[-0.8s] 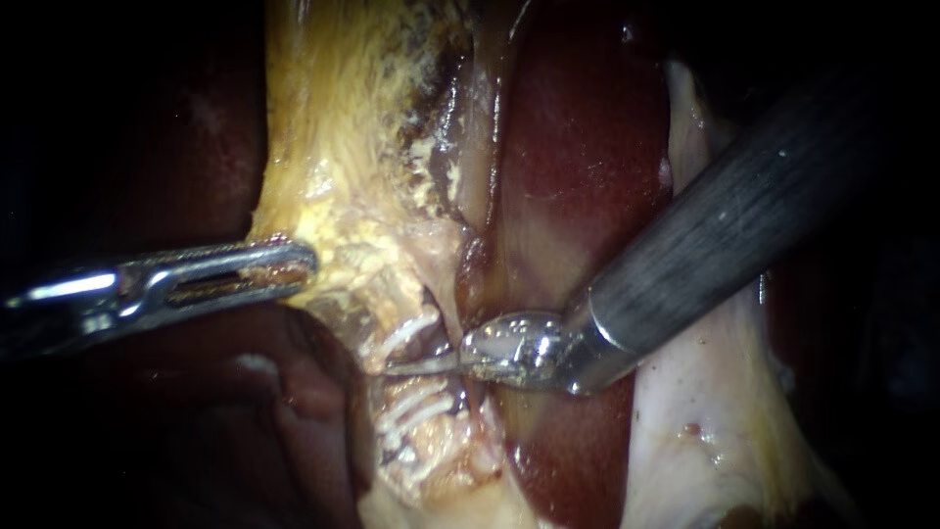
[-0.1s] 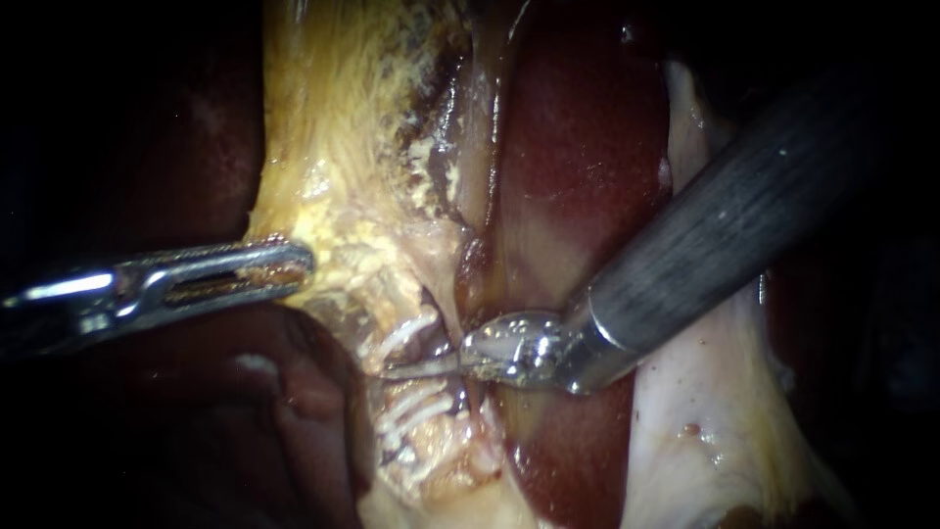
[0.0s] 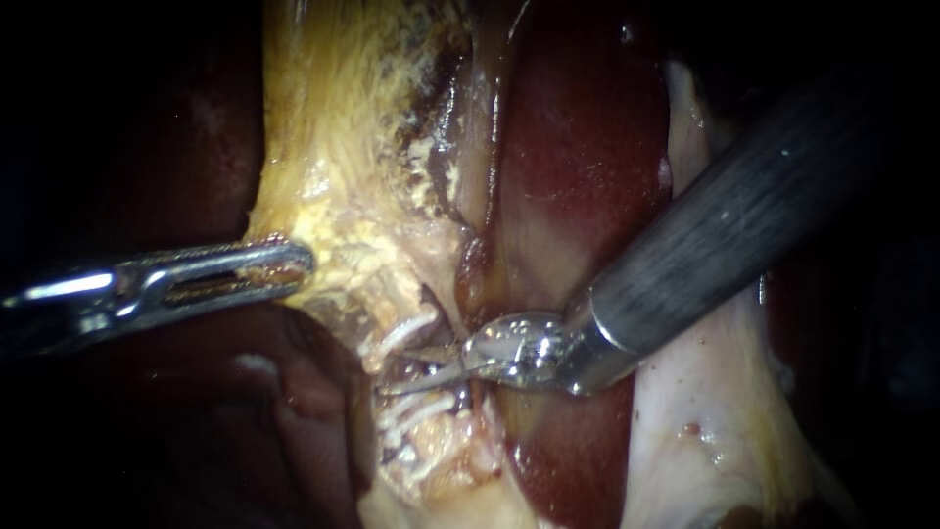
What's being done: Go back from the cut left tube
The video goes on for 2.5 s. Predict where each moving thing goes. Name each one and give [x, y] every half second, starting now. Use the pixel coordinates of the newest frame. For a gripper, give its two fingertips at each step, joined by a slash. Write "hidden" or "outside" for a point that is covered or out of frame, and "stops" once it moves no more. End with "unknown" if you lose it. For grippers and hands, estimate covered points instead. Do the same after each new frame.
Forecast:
yellow gallbladder: [361, 154] [360, 153] [355, 150] [355, 150] [379, 147] [402, 144]
left gripper: [313, 263]/[307, 251] [310, 262]/[304, 250] [305, 253]/[300, 241] [303, 251]/[297, 240] [335, 243]/[329, 231] [367, 235]/[361, 223]
right gripper: [397, 353]/[380, 392] [402, 345]/[382, 398] [399, 384]/[394, 460] [505, 300]/[521, 376] [520, 286]/[536, 364] [535, 272]/[551, 351]

